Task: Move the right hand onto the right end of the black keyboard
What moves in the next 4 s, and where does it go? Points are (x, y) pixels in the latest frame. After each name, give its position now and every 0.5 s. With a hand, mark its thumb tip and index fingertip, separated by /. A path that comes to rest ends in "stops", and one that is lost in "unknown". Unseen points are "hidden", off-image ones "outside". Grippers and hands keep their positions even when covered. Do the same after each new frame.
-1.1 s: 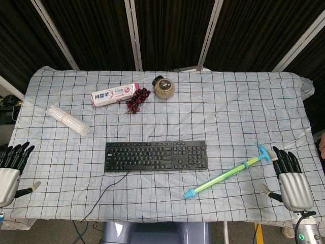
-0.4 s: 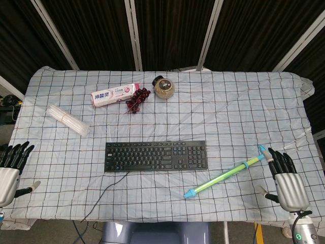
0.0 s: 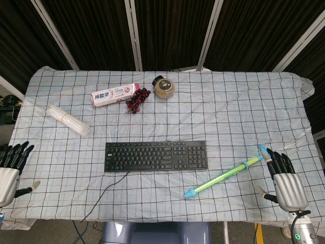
right hand: (256, 187)/(262, 151) (251, 184)/(254, 148) (222, 181)/(219, 157) (205, 175)/(201, 156) (204, 171)/(202, 154) (203, 168)/(201, 151) (202, 169)/(201, 152) (201, 168)/(200, 151) (198, 165)/(197, 147)

